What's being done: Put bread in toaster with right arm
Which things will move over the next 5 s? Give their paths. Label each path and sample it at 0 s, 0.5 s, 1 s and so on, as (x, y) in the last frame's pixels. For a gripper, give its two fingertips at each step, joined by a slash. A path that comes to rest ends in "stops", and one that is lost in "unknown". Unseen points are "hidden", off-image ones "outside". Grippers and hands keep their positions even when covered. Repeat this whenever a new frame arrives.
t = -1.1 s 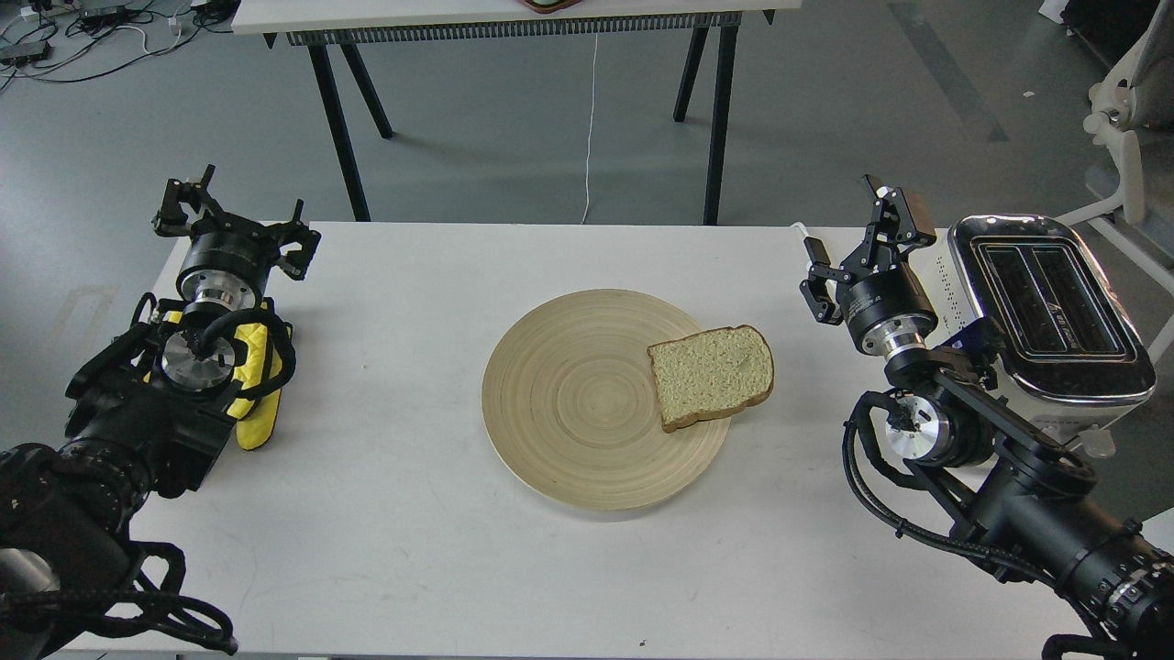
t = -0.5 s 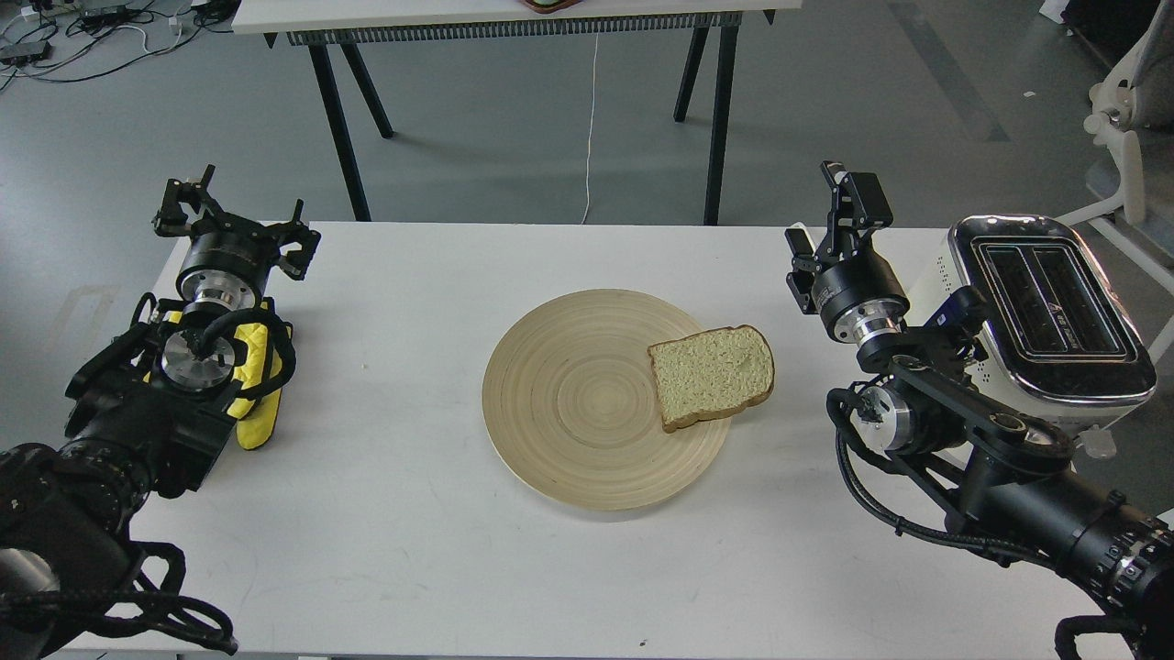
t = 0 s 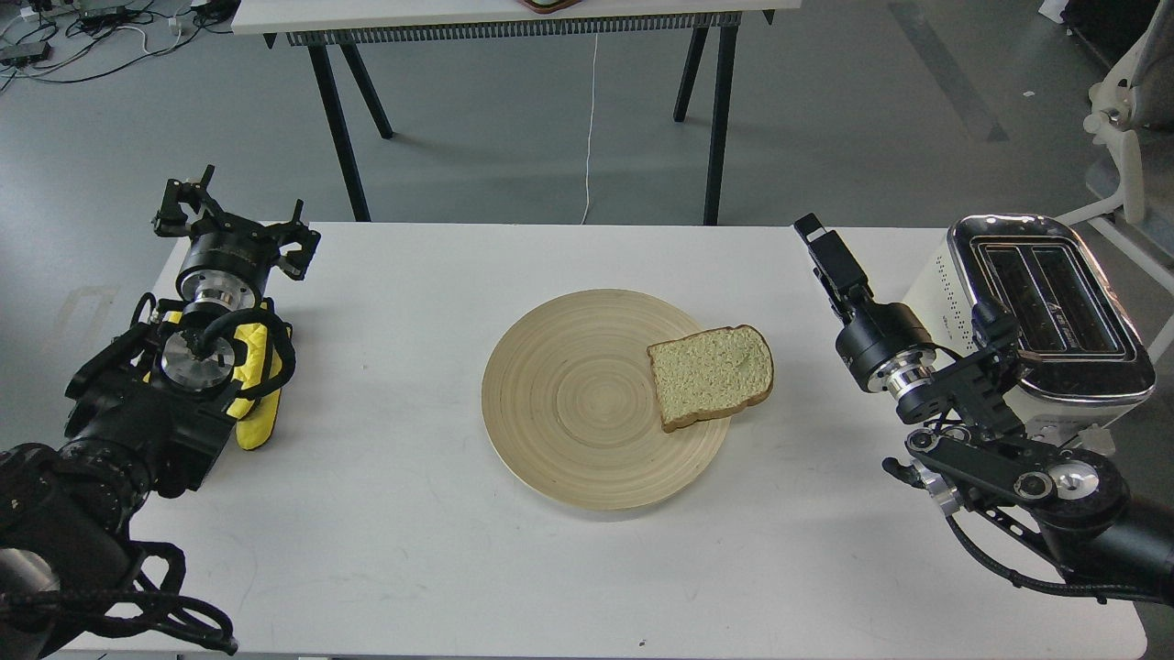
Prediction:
slice of bread: (710, 376) (710, 376) (710, 374) (709, 371) (708, 369) (699, 282) (954, 166) (1100, 227) (1097, 259) (1095, 270) (1085, 278)
robot's right gripper: (806, 221)/(823, 262) (798, 322)/(828, 354) (741, 349)/(769, 379) (759, 370)/(765, 376) (769, 362)/(769, 362) (766, 273)/(766, 273) (1058, 158)/(1058, 158) outside outside outside (1140, 271)/(1164, 291)

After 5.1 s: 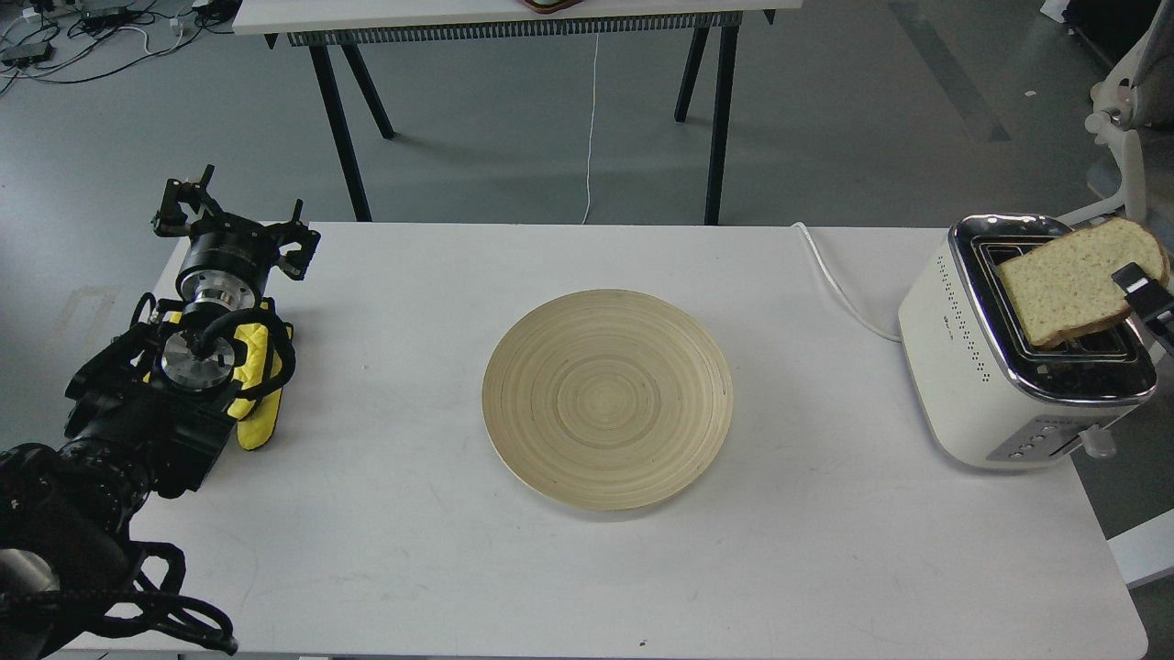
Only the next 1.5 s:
slice of bread: (1082, 280) (1071, 284) (1058, 290) (1046, 295)
robot's right gripper: (1125, 268)/(1151, 291) (1087, 242)/(1113, 268) (1006, 208)/(1025, 235) (833, 110)/(832, 153)

